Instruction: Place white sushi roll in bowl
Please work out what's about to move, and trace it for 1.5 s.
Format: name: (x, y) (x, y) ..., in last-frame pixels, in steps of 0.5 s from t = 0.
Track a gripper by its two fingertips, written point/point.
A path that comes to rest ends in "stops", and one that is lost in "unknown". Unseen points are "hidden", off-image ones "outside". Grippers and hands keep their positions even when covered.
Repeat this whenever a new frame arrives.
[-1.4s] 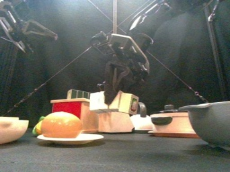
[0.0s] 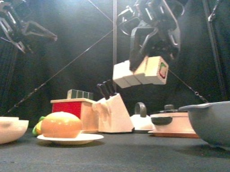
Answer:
white wooden sushi roll: (140, 72) (176, 82) (214, 78) (225, 86)
right gripper: (133, 71)/(141, 71) (167, 82)/(173, 81) (215, 76)/(219, 77) (226, 86)/(227, 86)

